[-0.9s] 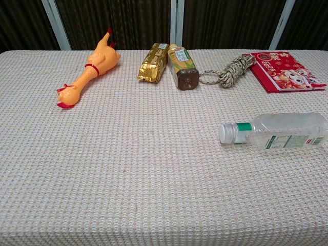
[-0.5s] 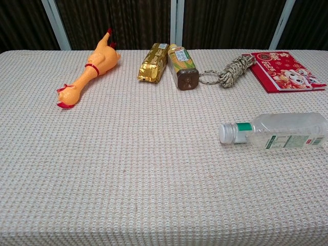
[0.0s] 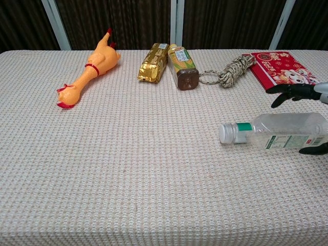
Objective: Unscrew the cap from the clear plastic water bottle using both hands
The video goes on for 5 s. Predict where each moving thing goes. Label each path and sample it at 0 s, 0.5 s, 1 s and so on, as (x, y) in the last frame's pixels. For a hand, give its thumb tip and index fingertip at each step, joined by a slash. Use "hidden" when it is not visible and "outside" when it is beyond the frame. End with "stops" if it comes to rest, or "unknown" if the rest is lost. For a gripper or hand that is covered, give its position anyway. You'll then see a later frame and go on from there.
clear plastic water bottle: (281, 131) (281, 131) (244, 99) (189, 73) (147, 65) (152, 74) (157, 74) (155, 74) (157, 79) (158, 80) (157, 85)
white bottle cap: (225, 133) (225, 133) (182, 89) (121, 52) (77, 40) (88, 51) (93, 49) (91, 50) (96, 53) (96, 56) (94, 63)
left robot hand: outside outside outside outside (29, 71)/(42, 0) (70, 69)/(85, 1) (86, 68)/(99, 1) (95, 70)/(108, 1) (97, 69)/(108, 0) (95, 70)/(108, 0) (94, 68)/(106, 0)
right robot hand: (299, 151)/(266, 92) (290, 147)/(262, 105) (253, 115)/(231, 78) (202, 90)/(186, 54) (162, 81)/(151, 45) (165, 88)/(153, 55) (170, 88)/(158, 54) (169, 89)/(156, 54) (171, 94)/(158, 60) (171, 94)/(159, 61) (171, 99)/(158, 66)

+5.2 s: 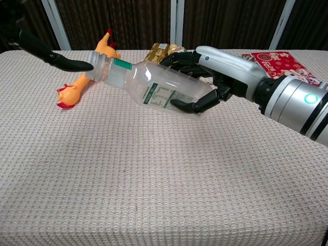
clear plastic water bottle: (156, 87) (160, 84) (158, 87) (164, 82) (165, 80) (164, 80) (165, 80) (179, 81) (216, 81) (205, 95) (203, 107)
white bottle cap: (94, 66) (97, 59) (95, 64) (100, 56) (100, 53) (100, 52) (99, 51) (87, 55) (62, 94) (81, 127) (87, 126)
left robot hand: (93, 67)/(105, 0) (91, 73)/(108, 2) (93, 70)/(105, 5) (88, 76)/(105, 26) (91, 69)/(103, 36) (93, 64)/(104, 37) (93, 63)/(102, 36) (81, 67)/(91, 41) (53, 101)/(66, 77) (43, 110)/(62, 72) (22, 86)/(38, 38)
right robot hand: (171, 101)/(157, 68) (174, 98)/(161, 64) (172, 101)/(159, 67) (177, 96)/(165, 62) (177, 94)/(165, 60) (177, 94)/(165, 61) (178, 94)/(166, 61) (191, 94)/(179, 61) (226, 93)/(211, 63) (218, 106)/(198, 71) (216, 118)/(189, 72)

